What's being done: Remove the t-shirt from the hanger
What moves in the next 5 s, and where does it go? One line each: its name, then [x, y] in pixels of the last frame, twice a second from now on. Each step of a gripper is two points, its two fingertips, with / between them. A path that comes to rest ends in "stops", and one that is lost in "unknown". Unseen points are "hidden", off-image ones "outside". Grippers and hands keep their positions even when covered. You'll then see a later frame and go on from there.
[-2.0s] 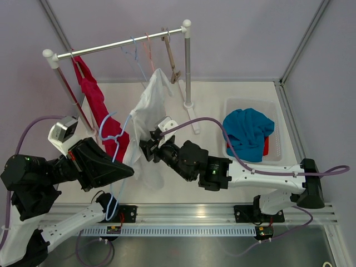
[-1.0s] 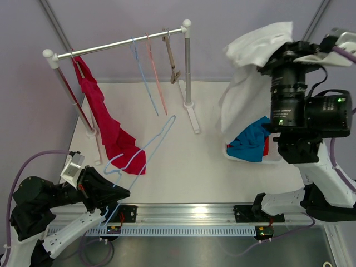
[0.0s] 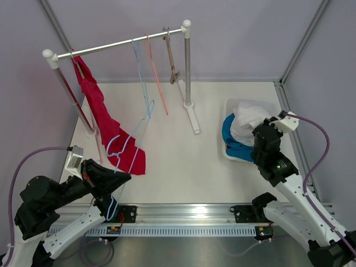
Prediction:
light blue wire hanger: [128, 155] [124, 144] [122, 139] [116, 133] [120, 113] [123, 96] [124, 84] [125, 84] [125, 84] [123, 75] [123, 72]
robot's left gripper: [130, 175]/[130, 175] [130, 161]/[130, 161] [129, 155]/[130, 155] [126, 140]/[126, 140] [137, 111]/[138, 112] [132, 86]/[132, 86] [133, 77]/[133, 77] [133, 83]/[134, 82] [122, 87]/[133, 79] [96, 107]/[108, 123] [69, 120]/[87, 126]
robot's right gripper: [266, 121]/[266, 121] [252, 135]/[263, 144] [246, 125]/[250, 127] [204, 130]/[208, 130] [204, 134]/[208, 134] [208, 136]/[212, 136] [207, 138]/[211, 137] [206, 140]/[210, 139] [193, 141]/[207, 137] [154, 128]/[170, 119] [94, 115]/[113, 101]

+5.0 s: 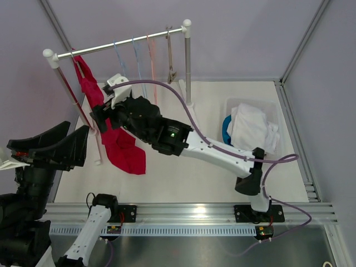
light blue wire hanger: [123, 72] [123, 73] [127, 78] [127, 79] [126, 79] [126, 80] [126, 80] [125, 80] [127, 83] [129, 79] [130, 80]
red t-shirt: [112, 127] [112, 127] [112, 127] [112, 127] [112, 125] [112, 122] [111, 119] [109, 117] [110, 126] [116, 134] [117, 135]
grey hanger with metal hook: [83, 78] [83, 78] [83, 78] [83, 78] [84, 76] [85, 74] [86, 78] [89, 86] [95, 107] [104, 116] [100, 117]
robot's left gripper: [67, 121]/[85, 124] [79, 107]/[95, 99] [76, 81]/[86, 75] [75, 81]/[83, 75] [78, 72]/[85, 68] [81, 69]/[82, 69] [80, 68]/[81, 67] [85, 84]/[86, 84] [91, 105]/[92, 105] [100, 111]/[100, 110] [96, 114]/[96, 114]
robot's right gripper: [91, 114]/[110, 100] [122, 139]/[137, 125] [128, 142]/[141, 128] [140, 145]/[153, 131] [142, 147]/[154, 134] [141, 150]/[152, 136] [139, 151]/[151, 138] [138, 153]/[150, 139] [114, 184]/[126, 163] [111, 185]/[111, 185] [139, 205]/[139, 205]

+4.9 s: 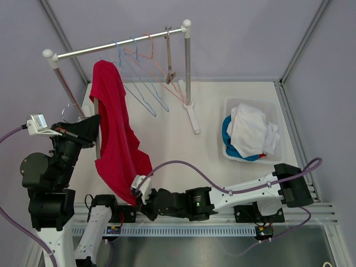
light blue wire hanger: [129, 81] [130, 77] [126, 76] stops
red t-shirt: [117, 136] [119, 125] [133, 126] [145, 149] [164, 142] [223, 91] [265, 77] [243, 116] [249, 124] stops
grey hanger with metal hook: [102, 117] [95, 121] [100, 134] [108, 154] [126, 158] [131, 174] [132, 173] [127, 167] [117, 161] [119, 157] [129, 160]
robot's left gripper: [97, 114]/[98, 114] [78, 112]/[79, 112] [91, 131]/[92, 132] [98, 152]/[98, 153] [115, 156]/[115, 157] [129, 168]/[129, 169] [131, 165]/[132, 166] [127, 160]/[127, 160] [115, 151]/[116, 151] [118, 145]/[119, 145] [130, 149]/[131, 149]
robot's right gripper: [135, 207]/[135, 207] [153, 199]/[153, 199] [145, 197]/[159, 178] [138, 151]/[158, 129] [169, 118]/[169, 118] [245, 29]/[245, 29] [289, 11]/[289, 11] [256, 124]/[256, 124] [256, 132]/[267, 143] [248, 121]/[264, 130] [194, 133]/[205, 134]

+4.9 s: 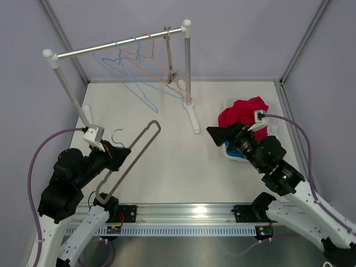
grey hanger with metal hook: [128, 160] [133, 163] [137, 165] [154, 163] [162, 161] [126, 142] [89, 128] [92, 103] [98, 88] [100, 77] [99, 76]
robot's left gripper: [129, 149]/[130, 149] [135, 154]/[136, 154] [137, 158]/[138, 158] [143, 165]/[147, 171] [146, 173]/[147, 173] [118, 163]/[118, 164] [80, 153]/[81, 153] [98, 113]/[99, 113] [92, 93]/[93, 93] [98, 83]/[99, 83] [101, 84]/[102, 84]
robot's right gripper: [207, 128]/[219, 130] [149, 142]/[158, 143] [140, 142]/[147, 143] [151, 141]/[152, 142] [164, 135]/[165, 135] [168, 138]/[177, 138] [184, 144]/[194, 142] [168, 154]/[182, 148] [169, 156]/[183, 150] [167, 157]/[182, 151] [167, 158]/[181, 151]

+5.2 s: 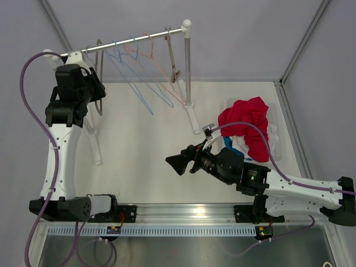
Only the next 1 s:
robot's left gripper: [97, 89]/[103, 87] [87, 100]/[109, 93] [91, 122]/[112, 120]
robot's right gripper: [167, 158]/[181, 151] [176, 150]/[192, 142] [223, 128]/[240, 122]

